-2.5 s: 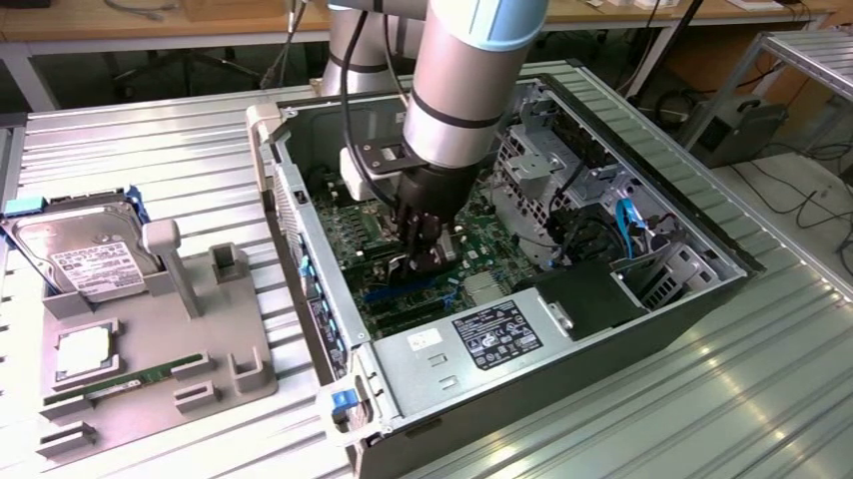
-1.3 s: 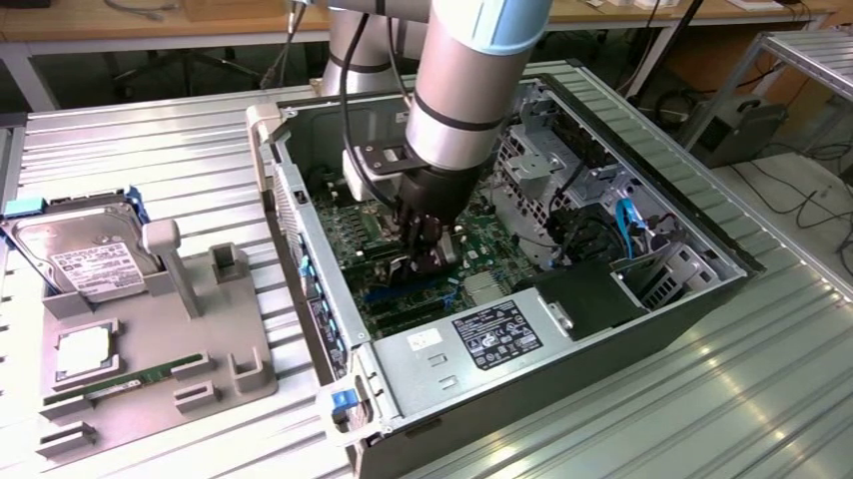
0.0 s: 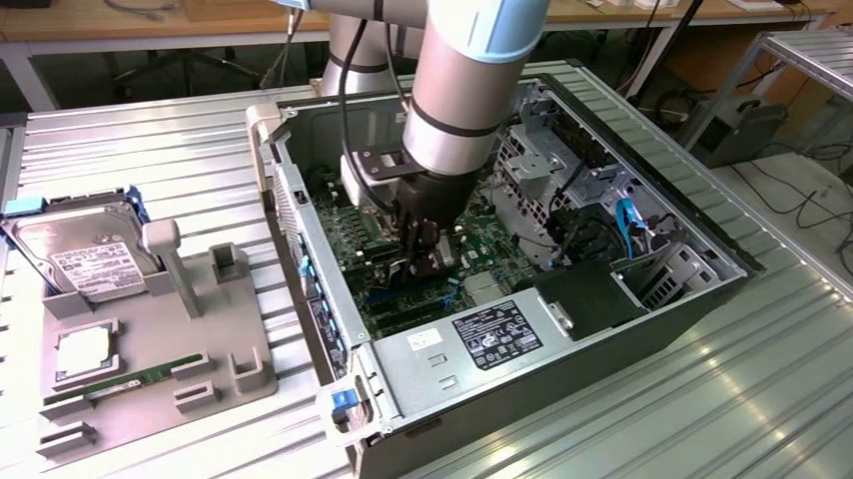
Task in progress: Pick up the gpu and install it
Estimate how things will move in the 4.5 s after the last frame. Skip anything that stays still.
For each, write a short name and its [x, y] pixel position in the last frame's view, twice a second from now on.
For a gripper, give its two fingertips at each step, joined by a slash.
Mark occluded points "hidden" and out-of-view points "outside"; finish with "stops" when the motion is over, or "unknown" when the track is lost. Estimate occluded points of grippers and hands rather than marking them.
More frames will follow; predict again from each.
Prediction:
gripper: [407, 265]/[412, 276] [405, 262]/[413, 278] [407, 252]/[415, 269] [407, 249]/[412, 261] [403, 254]/[403, 255] [398, 256]/[398, 257] [397, 260]/[397, 261] [398, 253]/[398, 253] [400, 239]/[401, 239] [400, 239]/[401, 239]

